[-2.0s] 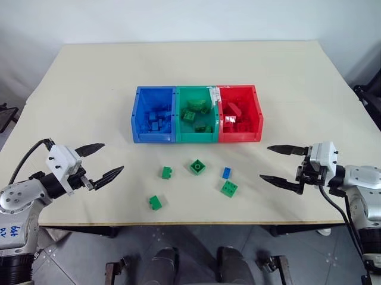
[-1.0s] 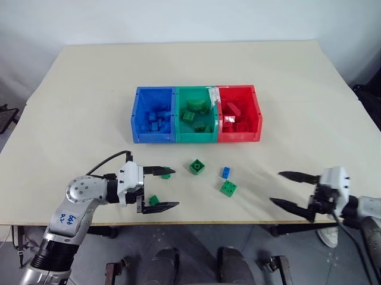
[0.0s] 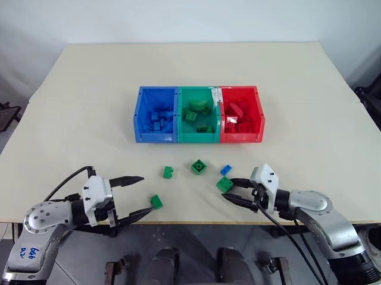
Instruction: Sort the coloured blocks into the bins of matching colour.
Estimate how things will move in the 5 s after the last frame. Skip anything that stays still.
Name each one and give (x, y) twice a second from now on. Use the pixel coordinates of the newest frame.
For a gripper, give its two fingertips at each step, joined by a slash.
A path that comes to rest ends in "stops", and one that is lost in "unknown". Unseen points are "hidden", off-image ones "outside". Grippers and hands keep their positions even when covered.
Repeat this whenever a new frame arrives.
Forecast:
green studded block: (224, 184) (222, 183) (220, 181) (197, 117) (190, 112) (192, 113) (192, 113) (192, 113) (193, 113) (188, 113) hidden
small blue block: (226, 170) (225, 170) (223, 169) (221, 170) (221, 170) (221, 170) (221, 170) (221, 170) (221, 176) (196, 155) (149, 115)
green hollow square block: (198, 167) (197, 167) (196, 167) (195, 167) (193, 167) (194, 167) (194, 167) (195, 167) (195, 167) (191, 168) (191, 168)
small green block: (168, 172) (167, 172) (166, 173) (164, 173) (163, 174) (163, 173) (164, 174) (164, 173) (164, 173) (160, 175) (160, 175)
small green block: (156, 202) (155, 202) (154, 203) (152, 204) (151, 205) (152, 205) (152, 205) (153, 205) (153, 205) (149, 206) (149, 206)
left gripper: (144, 178)/(154, 208) (146, 175)/(156, 204) (148, 172)/(159, 200) (115, 167)/(136, 186) (123, 165)/(143, 185) (171, 160)/(180, 188) (171, 167)/(177, 195) (151, 167)/(162, 194) (151, 164)/(163, 191) (133, 166)/(151, 188) (115, 166)/(137, 183)
right gripper: (229, 180)/(221, 194) (226, 177)/(217, 190) (222, 175)/(213, 187) (201, 111)/(190, 122) (207, 96)/(190, 116) (273, 160)/(263, 186) (261, 162)/(256, 189) (221, 162)/(224, 186) (219, 172)/(221, 181) (197, 152)/(197, 159) (159, 114)/(156, 124)

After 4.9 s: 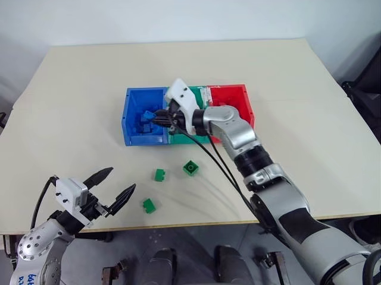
green studded block: hidden (188, 113) (186, 113) (186, 113) (189, 113) (190, 113) (186, 113) (194, 118) (197, 119) (199, 119) (200, 119)
small blue block: (149, 115) (146, 116) (143, 118) (143, 118) (146, 117) (147, 117) (142, 118) (143, 118) (144, 118) (147, 117) (148, 116)
green hollow square block: (190, 168) (191, 168) (190, 168) (190, 167) (192, 167) (192, 166) (194, 118) (190, 112) (189, 113) (191, 113) (193, 113)
left gripper: (113, 167)/(136, 183) (124, 162)/(144, 182) (145, 156)/(159, 180) (149, 157)/(160, 182) (129, 165)/(143, 189) (128, 163)/(144, 188) (124, 160)/(142, 181) (115, 165)/(134, 185) (100, 180)/(114, 203) (139, 164)/(147, 190) (152, 166)/(168, 182)
right gripper: (154, 113)/(151, 120) (182, 117)/(176, 138) (237, 143)/(228, 169) (256, 159)/(245, 183) (209, 158)/(200, 179) (195, 159)/(186, 172) (198, 112)/(186, 124) (204, 119)/(195, 143) (234, 151)/(233, 180) (246, 162)/(246, 193) (247, 167)/(246, 198)

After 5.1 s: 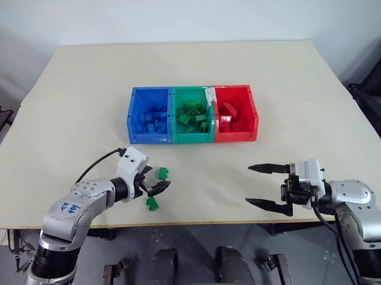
small green block: (163, 173) (164, 172) (163, 166) (165, 165) (164, 166) (164, 165) (172, 159) (202, 113) (190, 124) (185, 129) (186, 130)
left gripper: (152, 167)/(171, 182) (153, 167)/(173, 176) (157, 166)/(164, 170) (159, 159)/(167, 167) (156, 155)/(165, 167) (159, 160)/(166, 170) (169, 157)/(174, 165) (197, 112)/(203, 119) (180, 104)/(193, 123) (112, 146)/(126, 168) (110, 170)/(116, 195)
right gripper: (248, 168)/(245, 199) (245, 164)/(242, 197) (245, 163)/(241, 194) (251, 160)/(243, 190) (260, 156)/(249, 186) (261, 156)/(250, 185) (263, 157)/(250, 185) (288, 142)/(267, 165) (283, 133)/(261, 157) (247, 145)/(239, 175) (241, 159)/(240, 192)

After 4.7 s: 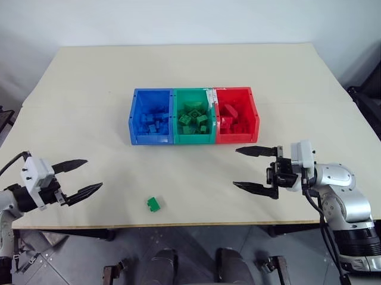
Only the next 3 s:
small green block: (153, 204) (152, 205) (152, 205) (156, 201) (186, 129) (197, 121) (191, 124)
left gripper: (88, 161)/(102, 183) (125, 176)/(125, 202) (156, 187)/(145, 216) (161, 194)/(155, 207) (184, 125)/(188, 136) (192, 102)/(202, 114) (152, 126)/(164, 148)
right gripper: (235, 150)/(233, 183) (245, 164)/(245, 198) (254, 176)/(255, 210) (256, 177)/(254, 210) (267, 153)/(253, 180) (273, 141)/(253, 165) (264, 144)/(251, 170)

